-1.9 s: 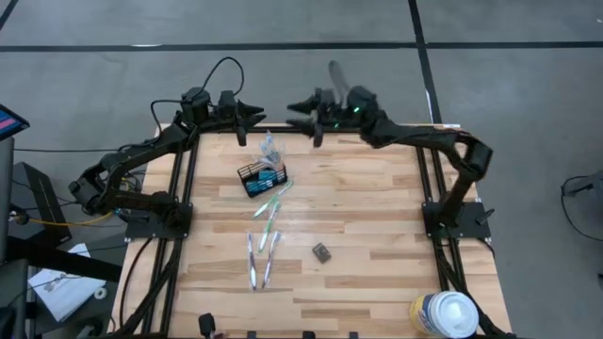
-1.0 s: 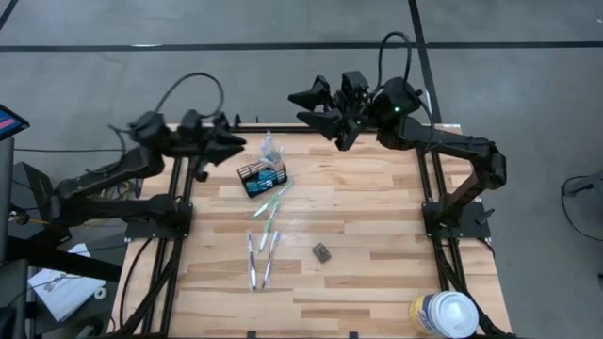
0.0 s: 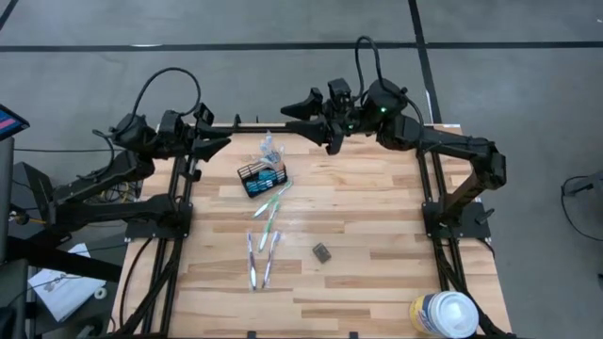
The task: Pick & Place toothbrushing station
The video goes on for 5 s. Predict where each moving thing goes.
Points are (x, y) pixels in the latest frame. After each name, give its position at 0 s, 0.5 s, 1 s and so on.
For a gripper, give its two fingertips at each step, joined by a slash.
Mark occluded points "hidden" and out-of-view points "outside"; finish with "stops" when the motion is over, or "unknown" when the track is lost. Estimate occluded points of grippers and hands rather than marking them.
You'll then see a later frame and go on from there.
purple and white toothbrush: (252, 262) (252, 262) (252, 262) (252, 262) (252, 262) (252, 262) (252, 262) (252, 262) (253, 258) (263, 242) (262, 208)
robot's left gripper: (231, 133)/(230, 138) (260, 140)/(259, 144) (279, 192)/(278, 192) (245, 142)/(245, 143) (245, 128)/(245, 128) (255, 195)/(254, 202) (248, 232)/(257, 234) (246, 237)/(258, 237) (245, 239)/(253, 238) (258, 233)/(258, 233) (255, 186)/(255, 186)
robot's right gripper: (285, 125)/(280, 112) (276, 143)/(270, 132) (291, 154)/(279, 144) (291, 132)/(284, 125) (295, 122)/(284, 117) (298, 128)/(287, 122) (316, 149)/(300, 144) (324, 153)/(306, 149) (325, 153)/(307, 149) (324, 153)/(306, 149) (319, 148)/(302, 143)

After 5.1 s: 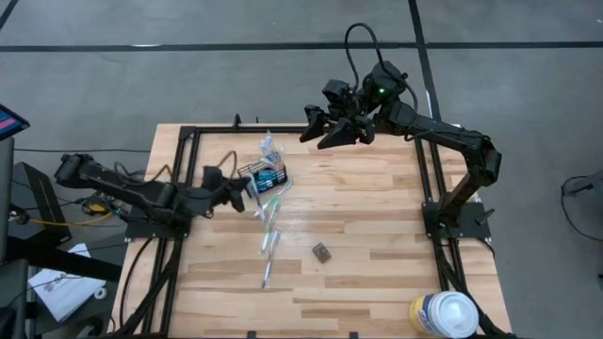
purple and white toothbrush: (258, 197) (245, 177) (237, 164) (240, 167) (242, 171) (245, 173) (248, 173) stops
robot's left gripper: (250, 177)/(250, 177) (236, 152)/(236, 152) (231, 146)/(231, 146) (236, 153)/(236, 153) (239, 163)/(239, 163) (241, 168)/(245, 172) (233, 153)/(242, 164) (250, 175)/(252, 181) (267, 216)/(270, 222) (273, 237)/(280, 239) (271, 244)/(279, 246)
robot's right gripper: (317, 146)/(301, 141) (306, 130)/(293, 127) (302, 123)/(290, 121) (302, 124)/(290, 122) (301, 123)/(290, 123) (302, 124)/(291, 123) (303, 126)/(292, 126) (304, 127)/(292, 123) (313, 139)/(298, 135) (322, 148)/(305, 144) (323, 149)/(305, 145)

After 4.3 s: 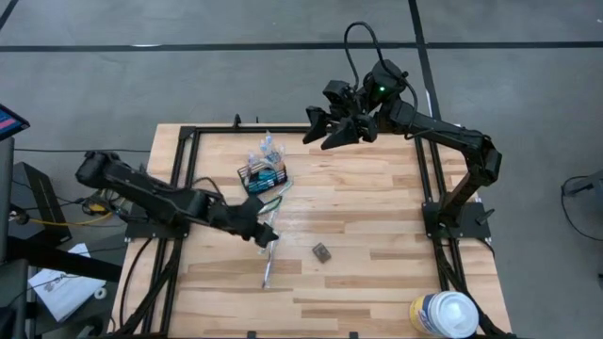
purple and white toothbrush: (270, 260) (270, 260) (270, 260) (270, 260) (272, 258) (284, 245) (285, 208) (276, 176) (252, 154) (241, 155) (242, 166)
robot's left gripper: (272, 234)/(277, 237) (271, 246)/(278, 247) (272, 239)/(280, 241) (269, 239)/(277, 242) (273, 237)/(275, 238) (298, 232)/(298, 232) (301, 196)/(301, 196) (270, 155)/(270, 156) (245, 140)/(245, 140) (231, 138)/(232, 138) (241, 157)/(241, 158)
robot's right gripper: (321, 147)/(304, 143) (323, 149)/(305, 145) (323, 149)/(305, 145) (323, 149)/(305, 145) (322, 149)/(305, 145) (322, 149)/(305, 145) (322, 149)/(305, 144) (315, 142)/(299, 134) (299, 119)/(288, 110) (295, 111)/(286, 105) (293, 117)/(284, 112)

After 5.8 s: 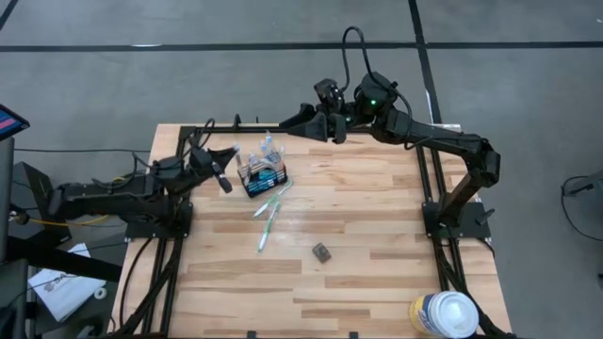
robot's left gripper: (236, 148)/(237, 149) (240, 151)/(240, 151) (240, 160)/(240, 160) (241, 164)/(242, 166) (238, 158)/(245, 168) (235, 141)/(243, 152) (223, 121)/(229, 135) (263, 199)/(266, 206) (270, 220)/(280, 223) (269, 229)/(280, 231) (261, 223)/(272, 226)
robot's right gripper: (287, 131)/(279, 127) (286, 136)/(278, 132) (285, 139)/(278, 135) (285, 139)/(278, 135) (285, 140)/(278, 136) (287, 142)/(279, 138) (292, 140)/(281, 132) (301, 144)/(288, 138) (314, 158)/(297, 153) (318, 162)/(301, 156) (319, 162)/(301, 156)

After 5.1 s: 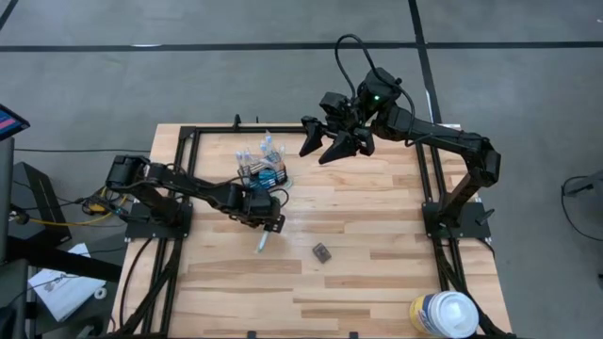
green and white toothbrush: (269, 227) (269, 227) (269, 226) (282, 219) (286, 184) (253, 154) (246, 159) (240, 162) (243, 164) (249, 169) (251, 169)
robot's left gripper: (261, 222)/(272, 225) (264, 226)/(275, 229) (267, 225)/(271, 226) (283, 223)/(284, 223) (288, 187)/(288, 187) (252, 156)/(253, 156) (242, 160)/(242, 160) (239, 160)/(239, 161) (242, 158)/(243, 158) (253, 170)/(254, 170) (251, 176)/(251, 176)
robot's right gripper: (319, 162)/(301, 156) (319, 162)/(301, 156) (319, 162)/(301, 156) (319, 162)/(301, 156) (318, 159)/(300, 153) (310, 142)/(296, 139) (305, 136)/(294, 136) (307, 138)/(295, 138) (306, 140)/(295, 139) (306, 142)/(295, 141) (304, 154)/(294, 152)

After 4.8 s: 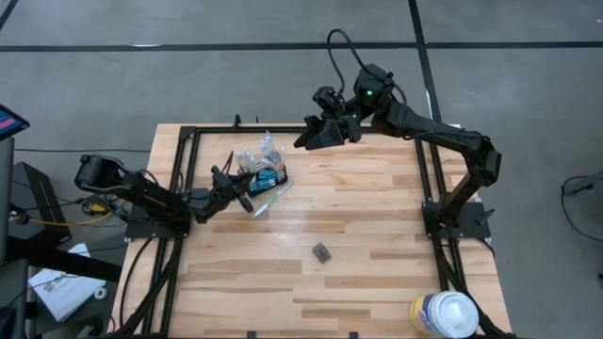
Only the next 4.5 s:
robot's left gripper: (255, 173)/(255, 173) (251, 177)/(251, 178) (253, 181)/(254, 183) (251, 179)/(258, 187) (262, 179)/(267, 188) (263, 174)/(266, 184) (265, 199)/(268, 207) (273, 218)/(279, 223) (267, 208)/(275, 213) (262, 204)/(269, 209)
robot's right gripper: (305, 148)/(294, 146) (304, 156)/(294, 154) (304, 156)/(294, 154) (304, 156)/(294, 154) (306, 156)/(296, 155) (310, 146)/(297, 144) (311, 146)/(298, 144) (318, 150)/(303, 148) stops

